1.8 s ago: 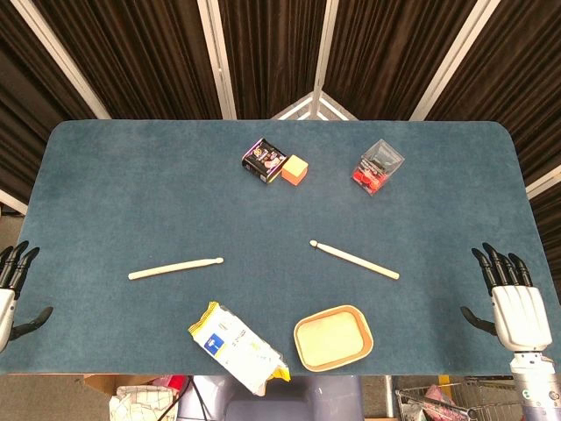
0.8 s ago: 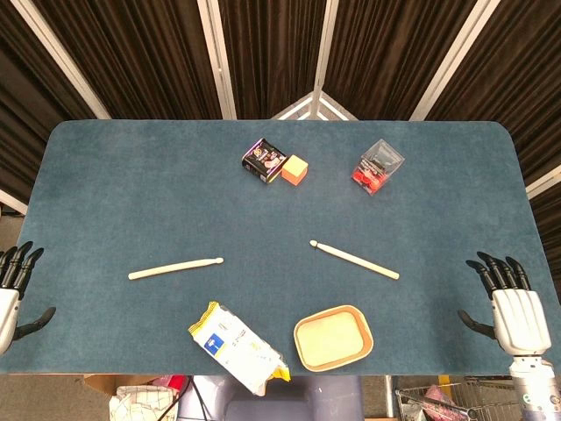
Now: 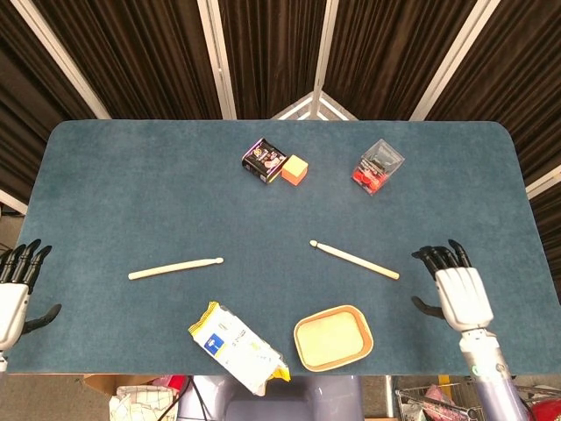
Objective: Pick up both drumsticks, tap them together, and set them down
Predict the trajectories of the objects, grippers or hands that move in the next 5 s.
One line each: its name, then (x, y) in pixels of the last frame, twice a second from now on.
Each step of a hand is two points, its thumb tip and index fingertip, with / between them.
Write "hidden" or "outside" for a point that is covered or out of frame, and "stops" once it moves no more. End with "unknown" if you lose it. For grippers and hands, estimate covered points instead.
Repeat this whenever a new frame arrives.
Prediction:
left robot hand: (60, 306)/(51, 246) (56, 300)/(44, 241) (60, 299)/(51, 241) (63, 298)/(55, 240) (65, 299)/(57, 241) (66, 299)/(59, 242) (69, 300)/(64, 243) (71, 302)/(67, 244) stops
right robot hand: (413, 298)/(413, 254) (376, 286)/(378, 247) (366, 282)/(368, 249) (369, 277)/(371, 249) (368, 273)/(370, 255) (367, 271)/(368, 258) (366, 269)/(366, 259) (365, 269)/(366, 259) stops

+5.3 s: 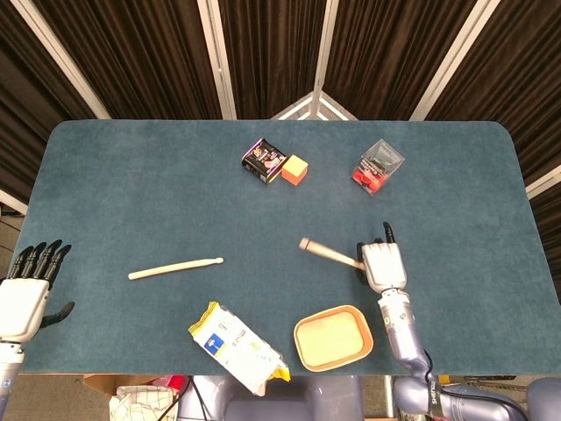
wooden drumstick: (176, 268) (176, 268) (176, 268) (176, 268) (176, 268) (176, 268) (176, 268) (174, 266) (172, 263) (173, 258) (179, 251)
wooden drumstick: (345, 260) (340, 248) (349, 232) (359, 221) (364, 221) stops
left robot hand: (74, 303)/(71, 246) (80, 299)/(77, 242) (94, 290)/(94, 239) (121, 279)/(123, 242) (141, 277)/(142, 252) (148, 277)/(149, 259) (150, 276)/(151, 263) (150, 274)/(150, 264) (148, 273)/(148, 265) (150, 271)/(149, 263) (153, 264)/(153, 256)
right robot hand: (359, 270)/(359, 261) (355, 255)/(359, 246) (363, 240)/(368, 231) (373, 231)/(378, 221) (378, 230)/(384, 221) stops

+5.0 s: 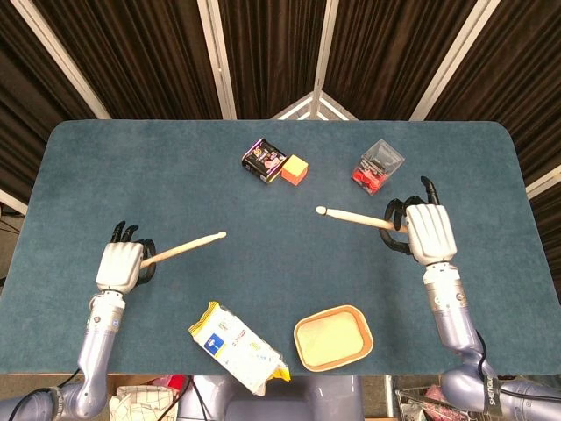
wooden drumstick: (180, 250) (192, 248) (220, 247) (251, 244) (265, 241) (270, 237) (271, 237) (271, 233) (272, 232) (276, 234) (264, 235)
wooden drumstick: (367, 220) (356, 203) (330, 194) (311, 198) (307, 204) (307, 210) (301, 216) (296, 220) (293, 221) (294, 223) (304, 222)
left robot hand: (153, 263)/(153, 255) (162, 255)/(162, 246) (190, 253)/(190, 245) (219, 252)/(219, 243) (233, 251)/(232, 243) (239, 251)/(238, 242) (239, 251)/(238, 242) (241, 248)/(240, 239) (241, 246)/(240, 237) (245, 247)/(244, 239) (233, 248)/(232, 239)
right robot hand: (381, 230)/(387, 220) (373, 211)/(377, 201) (351, 203)/(355, 193) (335, 207)/(339, 197) (333, 212)/(336, 203) (333, 218)/(337, 208) (329, 222)/(332, 213) (324, 226)/(327, 216) (322, 228)/(325, 219) (323, 230)/(325, 220) (332, 229)/(335, 219)

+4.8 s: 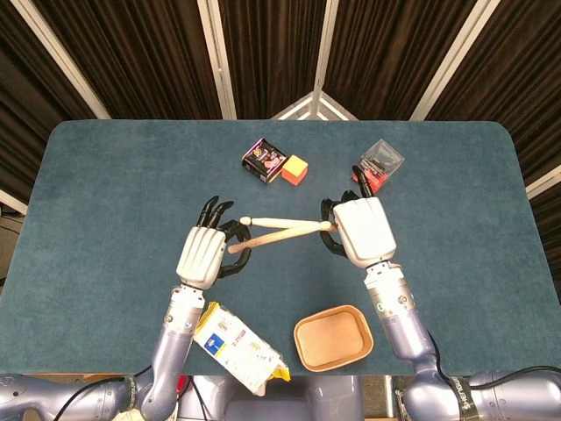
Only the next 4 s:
wooden drumstick: (280, 235) (247, 235) (201, 243) (190, 242) (183, 243) stops
wooden drumstick: (294, 225) (316, 218) (346, 226) (340, 246) (335, 248) stops
left robot hand: (248, 248)/(246, 239) (216, 248)/(216, 239) (168, 250)/(169, 240) (162, 249)/(164, 239) (156, 252)/(160, 240) (143, 255)/(154, 231) (130, 266)/(146, 221) (96, 292)/(106, 234) (82, 309)/(87, 250)
right robot hand: (323, 232)/(325, 221) (342, 226)/(345, 216) (368, 231)/(369, 220) (359, 249)/(357, 238) (353, 251)/(351, 240) (354, 250)/(350, 237) (360, 243)/(357, 220) (382, 236)/(387, 187) (415, 267)/(419, 214)

